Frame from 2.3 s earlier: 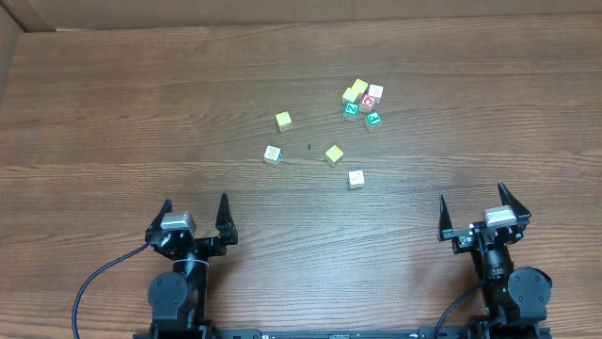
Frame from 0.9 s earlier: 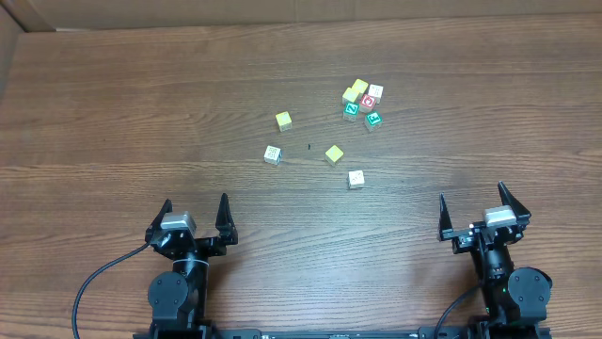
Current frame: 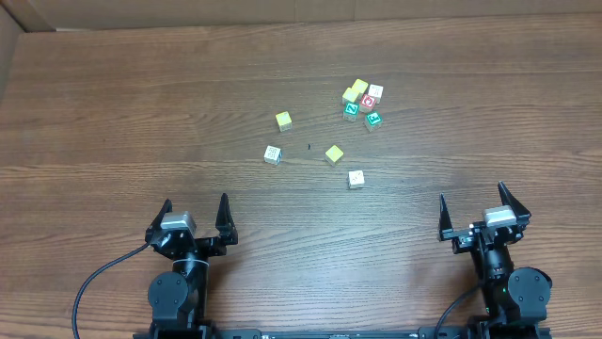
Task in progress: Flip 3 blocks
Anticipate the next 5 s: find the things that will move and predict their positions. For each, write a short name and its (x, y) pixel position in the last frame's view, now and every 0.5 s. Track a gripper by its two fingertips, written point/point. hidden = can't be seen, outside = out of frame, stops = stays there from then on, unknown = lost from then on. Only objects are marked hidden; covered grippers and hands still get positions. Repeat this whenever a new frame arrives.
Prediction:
robot's left gripper: (172, 202)/(221, 197) (172, 202)/(221, 197) (172, 202)/(221, 197) (172, 202)/(221, 197) (172, 202)/(221, 197) (172, 202)/(221, 197) (172, 202)/(221, 197) (172, 202)/(221, 197) (186, 196)/(234, 198) (133, 196)/(201, 206) (128, 150)/(200, 156)
robot's right gripper: (442, 195)/(496, 183) (442, 195)/(496, 183) (442, 195)/(496, 183) (442, 195)/(496, 183) (442, 195)/(496, 183) (442, 195)/(496, 184) (442, 195)/(496, 184) (434, 198)/(488, 182) (415, 210)/(462, 183) (429, 201)/(474, 179) (439, 147)/(485, 141)

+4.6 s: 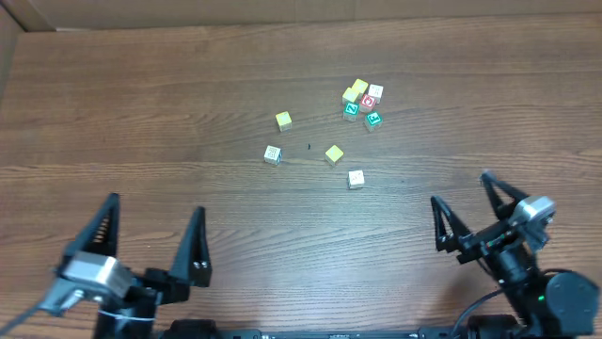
white picture block: (357, 179) (357, 179) (357, 179) (357, 179) (357, 179) (357, 179) (357, 179) (357, 179) (359, 185) (358, 198) (347, 217)
robot's left gripper: (120, 191)/(193, 201) (141, 141)/(208, 145) (208, 133)/(235, 129) (204, 134)/(242, 126) (185, 136)/(234, 127) stops
robot's right gripper: (434, 195)/(481, 172) (438, 133)/(484, 134) (428, 119)/(444, 123) (370, 129)/(413, 135) (348, 156)/(379, 157) (352, 171)/(379, 173) (343, 170)/(371, 171) (347, 170)/(367, 170) (353, 179)/(367, 179) (352, 198)/(365, 198) (338, 223)/(351, 223)

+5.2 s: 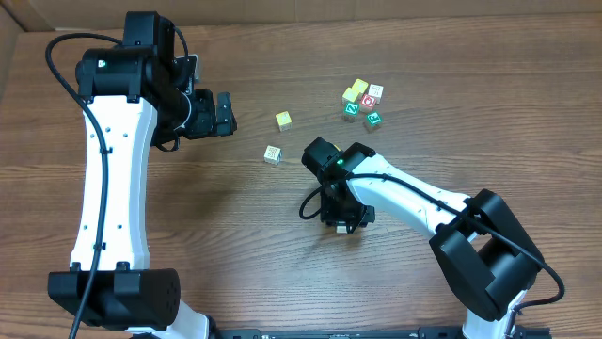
robot's right gripper: (338, 222)/(352, 223) (337, 219)/(351, 220) (334, 216)/(363, 217) (311, 133)/(348, 144) (312, 151)/(345, 145) (323, 149)/(345, 141) (324, 160)/(345, 150) (328, 164)/(343, 156) (328, 164)/(345, 160) (322, 168)/(339, 165) (320, 149)/(340, 151)

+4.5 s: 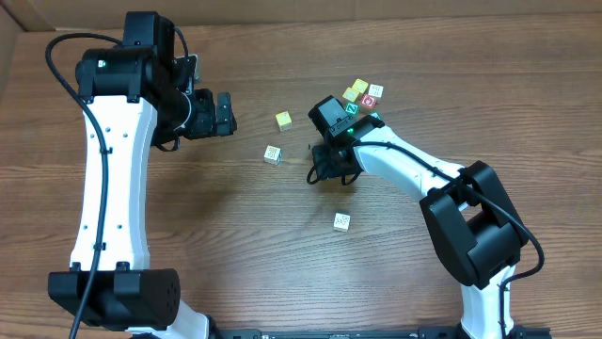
robot's right gripper: (322, 168)/(339, 165) (320, 149)/(340, 151) (320, 148)/(344, 150) (323, 151)/(340, 149) (320, 151)/(334, 146) (316, 148)/(337, 144) (315, 118)/(342, 115) (315, 127)/(327, 126) (313, 146)/(332, 143) stops

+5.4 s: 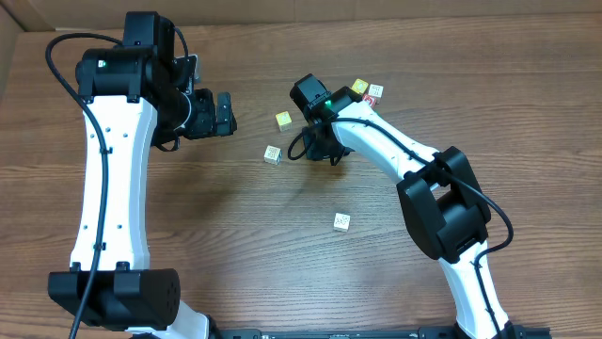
yellow block: (325, 152) (327, 169) (325, 195) (323, 210) (321, 210) (320, 210) (320, 212) (320, 216) stops
robot's right gripper: (321, 152)/(334, 150) (323, 171)/(335, 170) (318, 198)/(329, 197) (318, 210)/(334, 210) (303, 199)/(329, 199) (318, 188)/(318, 188) (322, 200)/(322, 200) (324, 206)/(324, 206) (323, 206)/(323, 206) (306, 206)/(306, 206) (310, 208)/(310, 208)

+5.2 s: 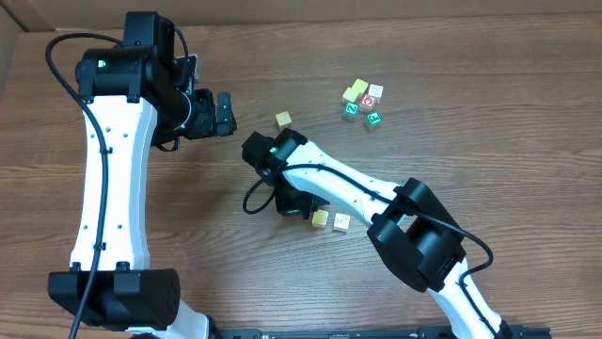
robot's right gripper: (311, 209)/(311, 209) (321, 214)/(321, 214) (314, 218)/(314, 218) (344, 188)/(344, 188) (347, 207)/(347, 207) (341, 207)/(341, 207) (347, 212)/(348, 212) (344, 214)/(344, 214) (368, 204)/(368, 204) (375, 199)/(375, 199) (371, 216)/(371, 216)

